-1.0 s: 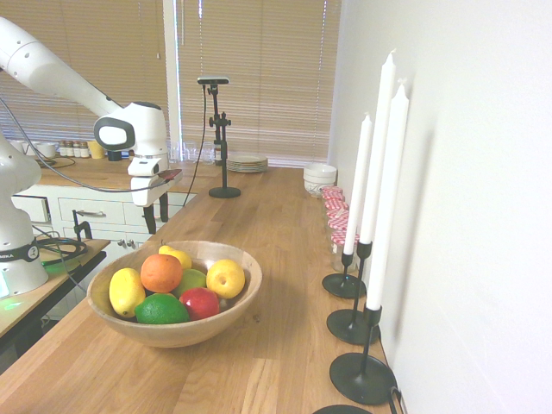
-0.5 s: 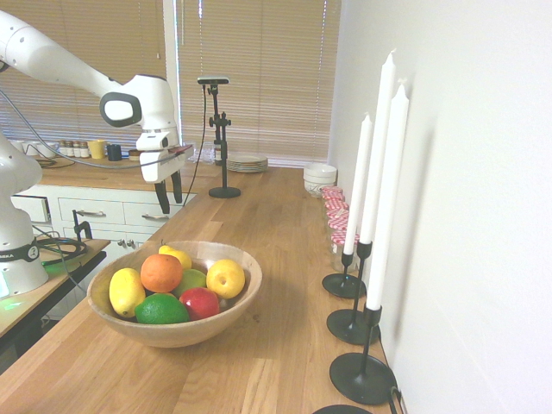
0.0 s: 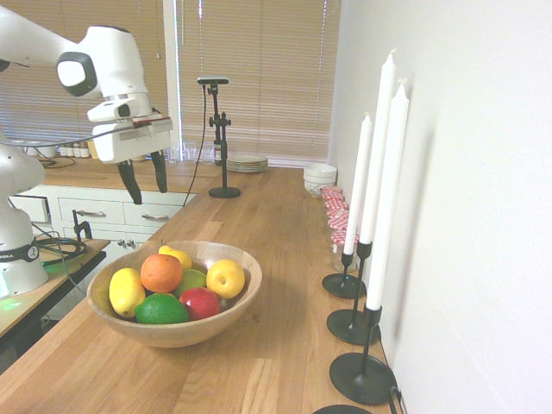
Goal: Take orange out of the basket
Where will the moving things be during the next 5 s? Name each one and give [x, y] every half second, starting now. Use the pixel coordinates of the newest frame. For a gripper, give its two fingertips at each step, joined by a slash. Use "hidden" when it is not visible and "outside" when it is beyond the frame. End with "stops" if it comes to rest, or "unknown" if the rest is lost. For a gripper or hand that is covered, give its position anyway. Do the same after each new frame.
orange: [161, 273] [161, 273] [161, 273] [166, 275] [171, 277] [174, 277] [170, 277] [173, 260] [189, 216] [205, 172] [222, 182]
green lime: [161, 311] [161, 311] [161, 311] [171, 311] [180, 310] [186, 308] [185, 308] [182, 309] stops
green apple: [190, 285] [190, 285] [190, 285] [194, 282] [198, 280] stops
robot gripper: [138, 204]/[164, 191] [120, 233]/[154, 216] [125, 264]/[161, 241] [141, 288]/[170, 262] [156, 299]/[180, 270] [165, 302]/[191, 274] [164, 300]/[189, 275] [171, 279]/[192, 259] [190, 232]/[206, 216] [210, 184]/[219, 172] [228, 194]/[233, 183]

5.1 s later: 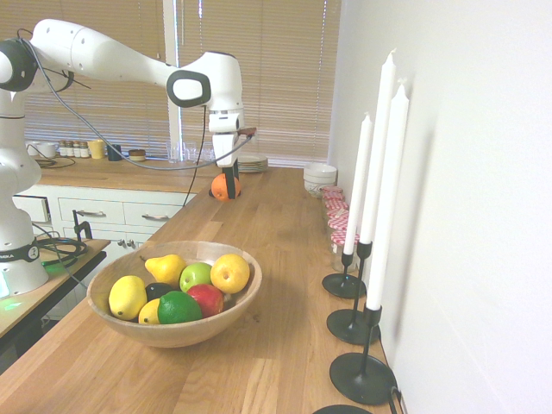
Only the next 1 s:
orange: [225, 187] [227, 214] [228, 226]
robot gripper: [232, 198]/[235, 188] [232, 226]/[236, 215] [233, 239]/[238, 227]

